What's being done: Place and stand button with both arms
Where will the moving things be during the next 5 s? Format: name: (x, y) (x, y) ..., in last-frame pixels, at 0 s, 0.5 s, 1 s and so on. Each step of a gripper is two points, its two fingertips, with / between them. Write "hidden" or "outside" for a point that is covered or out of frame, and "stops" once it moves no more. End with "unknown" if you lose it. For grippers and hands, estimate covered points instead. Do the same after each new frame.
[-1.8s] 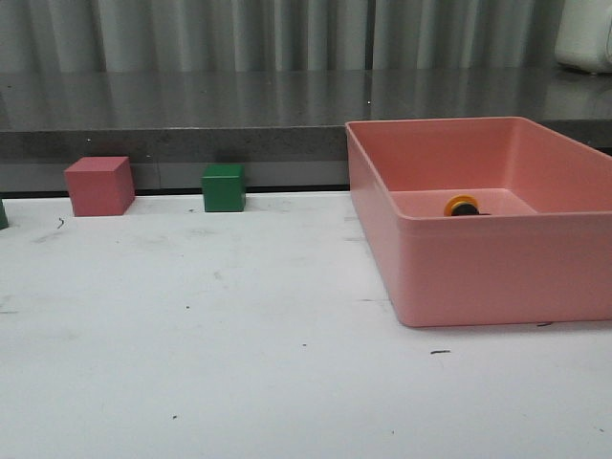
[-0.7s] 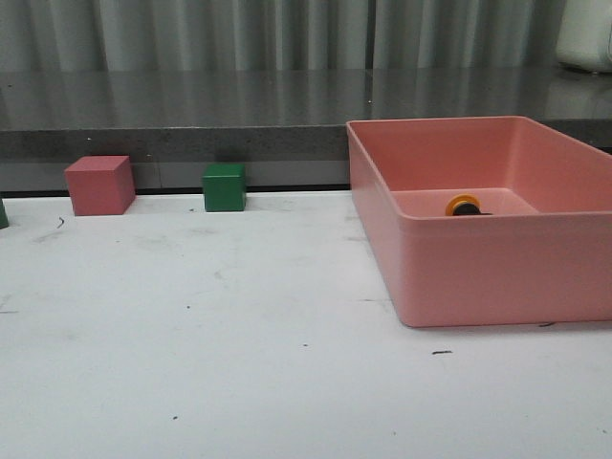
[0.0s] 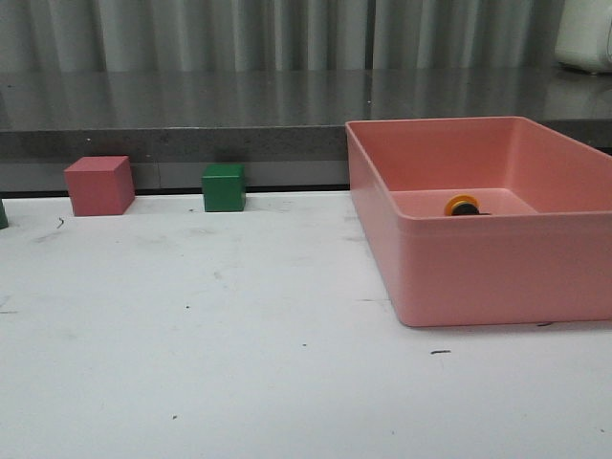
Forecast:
yellow-capped push button: (474, 219) (474, 219) (474, 219) (474, 219) (474, 219) (474, 219) (474, 219) (476, 199) (432, 113) (338, 78) (207, 155)
robot's right gripper: outside outside outside outside (542, 128)/(607, 128) (469, 197)/(523, 199) (451, 231)/(499, 234) (455, 220)/(490, 222) (415, 138)/(452, 140) (297, 69)/(342, 74) (172, 183)/(223, 185)

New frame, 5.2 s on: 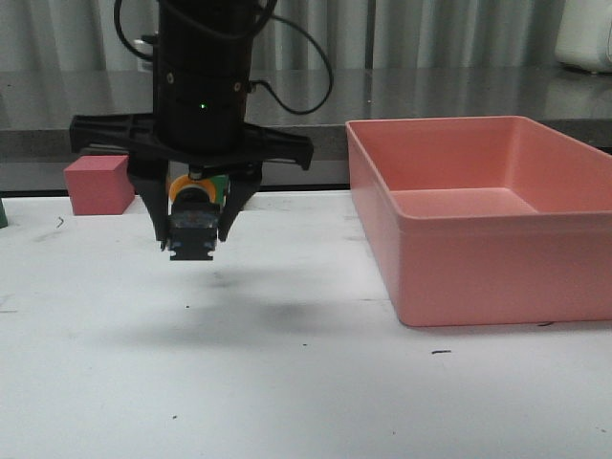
yellow-capped push button: (193, 219) (177, 276) (168, 300) stops
robot's left gripper: outside outside outside outside outside outside outside outside outside (30, 162)/(109, 159) (123, 243)/(197, 238)
robot's right gripper: (168, 233)/(216, 235) (153, 304)/(200, 307) (137, 313)/(195, 318) (168, 192)/(231, 188) outside outside outside outside outside outside outside

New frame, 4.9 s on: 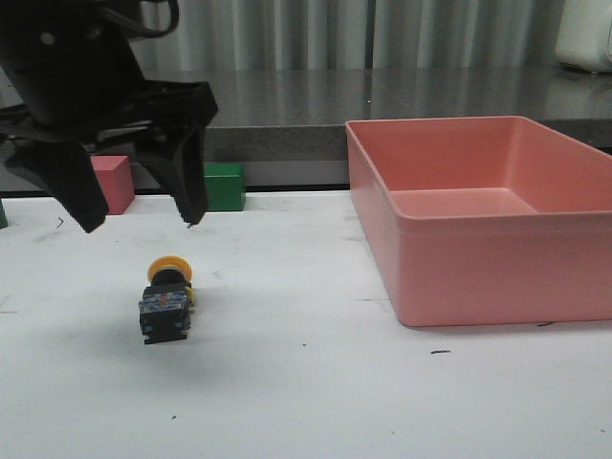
yellow-capped push button: (167, 301) (167, 301) (167, 301) (165, 301) (128, 258) (81, 204) (18, 168) (12, 165) (41, 174) (78, 206) (90, 238)
robot's left gripper: (114, 232)/(189, 227) (136, 279)/(207, 276) (139, 297)/(208, 295) (144, 300)/(197, 298) (152, 299)/(185, 298) (123, 202)/(156, 206) outside/(28, 153) outside/(24, 161) (43, 159)/(74, 161) (79, 212)/(107, 213) (106, 231)/(132, 232)

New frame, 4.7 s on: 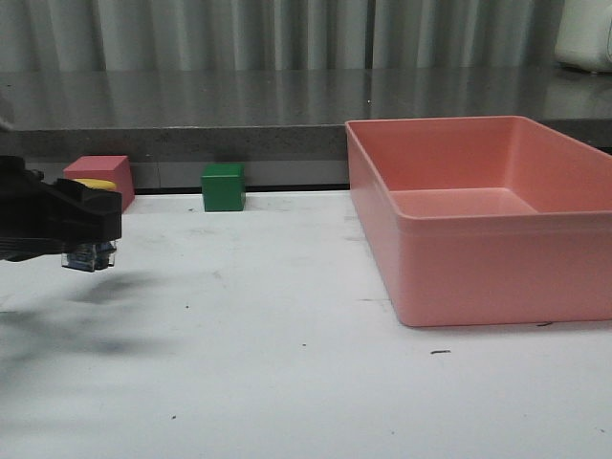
yellow-capped push button: (92, 226) (89, 246) (87, 259) stops
robot's left gripper: (94, 218)/(121, 218) (103, 242)/(129, 242) (75, 276)/(117, 277) (29, 215)/(78, 220) outside outside outside outside outside outside outside

